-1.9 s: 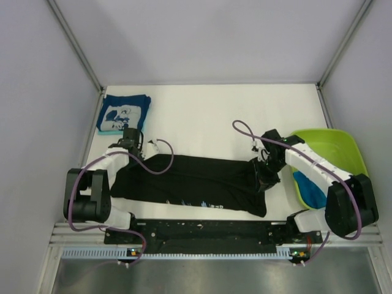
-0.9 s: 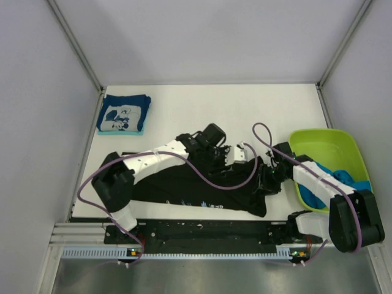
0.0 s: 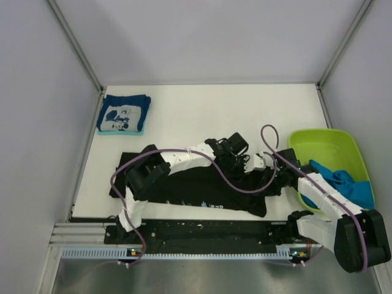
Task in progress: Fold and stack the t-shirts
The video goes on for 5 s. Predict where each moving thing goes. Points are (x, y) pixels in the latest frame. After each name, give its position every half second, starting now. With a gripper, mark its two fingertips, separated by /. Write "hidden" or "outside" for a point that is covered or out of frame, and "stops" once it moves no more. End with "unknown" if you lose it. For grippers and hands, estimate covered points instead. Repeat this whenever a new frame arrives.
robot's left gripper: (240, 181)/(240, 181) (238, 178)/(238, 181) (242, 178)/(242, 184) (244, 179)/(244, 179) (237, 183)/(237, 183) (238, 176)/(238, 182) (201, 158)/(205, 167) (170, 157)/(176, 165) stops
robot's right gripper: (255, 193)/(256, 194) (254, 192)/(258, 194) (254, 192)/(259, 195) (254, 196)/(255, 196) (256, 193)/(256, 194) (256, 190)/(262, 193) (243, 175)/(249, 176) (241, 175)/(244, 175) (238, 174)/(239, 174) (229, 187)/(229, 187) (236, 178)/(243, 176)

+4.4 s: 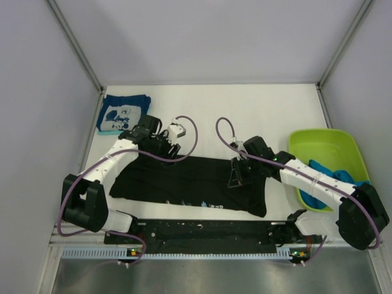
robot's left gripper: (169, 156)/(175, 164) (169, 157)/(175, 164) (169, 157)/(175, 165) (169, 159)/(175, 167) (169, 159)/(175, 167) (169, 159)/(175, 167) (169, 160)/(175, 168) (174, 162)/(178, 170) (216, 191)/(212, 203) (222, 197)/(218, 209) (221, 202)/(220, 205)
robot's right gripper: (229, 185)/(229, 185) (236, 177)/(243, 176) (238, 172)/(246, 169) (237, 175)/(243, 173) (238, 175)/(238, 174) (226, 185)/(227, 185) (216, 198)/(216, 198) (207, 202)/(216, 198) (244, 209)/(255, 212) (245, 208)/(253, 212) (246, 207)/(246, 207)

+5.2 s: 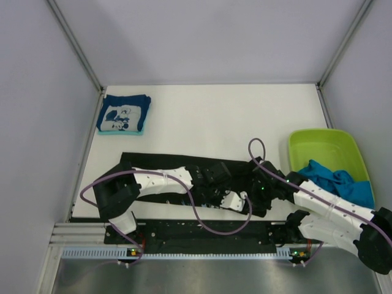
robot's left gripper: (219, 204)/(218, 205) (220, 200)/(218, 205) (216, 204)/(214, 208) (216, 204)/(216, 204) (216, 203)/(216, 203) (221, 180)/(221, 180) (218, 173)/(218, 173) (217, 165)/(217, 172) (222, 175)/(220, 183) (218, 177)/(218, 177) (216, 173)/(216, 173)
robot's right gripper: (246, 209)/(247, 209) (245, 207)/(245, 208) (245, 206)/(245, 206) (245, 206)/(246, 206) (244, 213)/(245, 214) (250, 194)/(250, 195) (250, 180)/(251, 181) (256, 173)/(261, 176) (250, 191)/(255, 194) (249, 195)/(250, 196) (251, 199)/(252, 199)

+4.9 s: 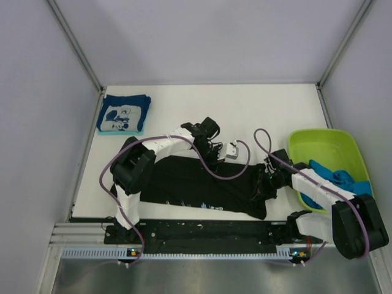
black t-shirt with brushstroke print: (191, 184) (191, 184) (191, 184) (191, 184) (191, 184) (191, 184) (191, 184) (191, 183) (193, 171) (198, 158) (201, 157)
robot's left gripper: (216, 172)/(216, 172) (218, 163)/(218, 171) (227, 186)/(227, 188) (219, 190)/(218, 193) (226, 171)/(226, 174) (217, 172)/(218, 175) (210, 153)/(212, 163) (146, 151)/(154, 158) (134, 159)/(141, 165) (142, 174)/(147, 181) (145, 186)/(145, 186)
robot's right gripper: (251, 199)/(251, 199) (250, 176)/(254, 178) (244, 176)/(245, 177) (246, 178)/(247, 178) (247, 172)/(247, 172) (249, 198)/(250, 198) (254, 165)/(263, 168) (265, 172)/(268, 173) (255, 140)/(256, 140) (238, 104)/(246, 105) (257, 110)/(268, 112)

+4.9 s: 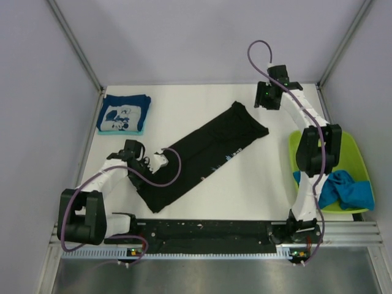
black t-shirt with brushstroke print: (200, 157) (207, 157) (214, 157) (215, 157) (215, 157) (215, 157) (215, 158) (217, 149) (217, 140) stops
robot's left gripper: (144, 185)/(144, 185) (151, 191)/(151, 191) (183, 207)/(181, 215) (186, 195)/(179, 215) (177, 197)/(170, 216) (176, 205)/(174, 210) (173, 210)/(173, 210) (190, 169)/(190, 169) (194, 137)/(194, 137) (196, 132)/(196, 132) (191, 113)/(196, 122)
robot's right gripper: (255, 107)/(266, 109) (259, 128)/(260, 128) (244, 100)/(251, 102) (251, 74)/(266, 75) (220, 194)/(219, 175) (220, 228)/(214, 213) (217, 223)/(217, 223) (231, 179)/(231, 178) (235, 147)/(235, 146) (236, 138)/(236, 138) (244, 126)/(247, 122)

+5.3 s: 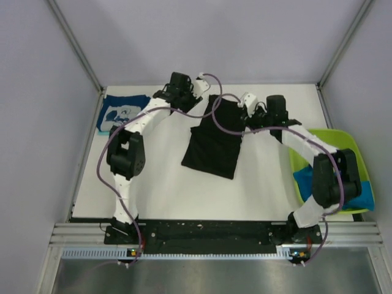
black t-shirt with brushstroke print: (217, 137) (217, 137) (218, 138) (219, 149) (218, 168) (218, 171) (222, 165) (223, 164) (224, 164) (221, 159) (219, 156)
robot's left gripper: (186, 101)/(191, 108) (190, 156)/(188, 169) (187, 161)/(187, 162) (185, 170)/(185, 170) (182, 170)/(182, 170) (198, 136)/(198, 136) (205, 136)/(205, 136) (199, 127)/(203, 135) (192, 140)/(201, 148) (193, 168)/(193, 169) (178, 153)/(188, 156)
robot's right gripper: (244, 124)/(248, 118) (230, 180)/(231, 169) (230, 180)/(230, 175) (231, 185)/(231, 185) (236, 193)/(236, 193) (252, 162)/(253, 161) (258, 159)/(258, 159) (258, 158)/(261, 157) (253, 156)/(264, 155) (247, 161)/(250, 162) (246, 141)/(254, 142)

